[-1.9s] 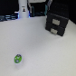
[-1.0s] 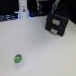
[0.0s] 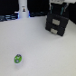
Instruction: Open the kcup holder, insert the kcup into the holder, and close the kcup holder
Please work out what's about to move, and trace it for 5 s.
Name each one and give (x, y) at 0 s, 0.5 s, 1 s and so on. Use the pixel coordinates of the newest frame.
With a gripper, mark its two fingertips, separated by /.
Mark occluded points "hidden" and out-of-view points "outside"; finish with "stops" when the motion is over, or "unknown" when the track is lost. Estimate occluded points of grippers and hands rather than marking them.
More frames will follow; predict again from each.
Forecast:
black k-cup holder drawer with silver handle: (57, 19) (57, 19) (57, 19) (57, 19) (57, 19) (57, 20) (57, 21) (56, 24) (55, 27) (55, 29) (55, 29)
robot gripper with teal fingertips: (51, 13)/(61, 15) (53, 16)/(62, 19) (51, 20)/(61, 22) (51, 22)/(60, 24) (52, 22)/(60, 24) (52, 24)/(59, 26) (51, 26)/(59, 29) (50, 30)/(58, 33) (48, 34)/(57, 38) (44, 37)/(55, 43) (40, 39)/(51, 48)

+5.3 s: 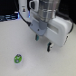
white k-cup with green lid: (18, 60) (18, 60) (18, 60) hidden hidden hidden (18, 60) (19, 60) (20, 58) (25, 50) (33, 38)
robot gripper with teal fingertips: (37, 40)/(48, 51) (29, 43)/(37, 57) (22, 48)/(26, 61) (18, 52)/(19, 66) (18, 57)/(19, 70) (18, 57)/(17, 70) (16, 57)/(15, 68) (17, 57)/(15, 66) (18, 54)/(17, 62) (22, 46)/(23, 53) (30, 34)/(34, 42)

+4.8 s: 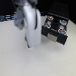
white k-cup with green lid: (29, 43) (39, 32) (45, 25) (52, 19) (56, 16) (58, 16) (57, 18) (57, 20) (56, 22) (56, 24) (55, 25)
robot gripper with teal fingertips: (26, 39)/(29, 47) (35, 27)/(41, 35) (41, 20)/(48, 27) (48, 16)/(55, 20) (52, 14)/(59, 17) (54, 14)/(61, 17) (53, 16)/(60, 19) (53, 19)/(60, 21) (52, 21)/(59, 24) (52, 23)/(59, 26) (52, 23)/(61, 26)

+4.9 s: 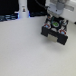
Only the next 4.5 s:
black k-cup holder drawer with silver handle: (55, 29) (55, 29) (55, 29) (55, 29) (55, 29) (55, 29) (55, 29) (56, 27) (56, 23) (57, 21)
robot gripper with teal fingertips: (52, 24)/(60, 26) (51, 21)/(64, 24) (51, 19)/(64, 22) (47, 24)/(61, 27) (47, 29)/(61, 33) (47, 37)/(61, 41) (49, 37)/(61, 40) (50, 34)/(62, 37) (51, 29)/(62, 31) (52, 24)/(62, 26)

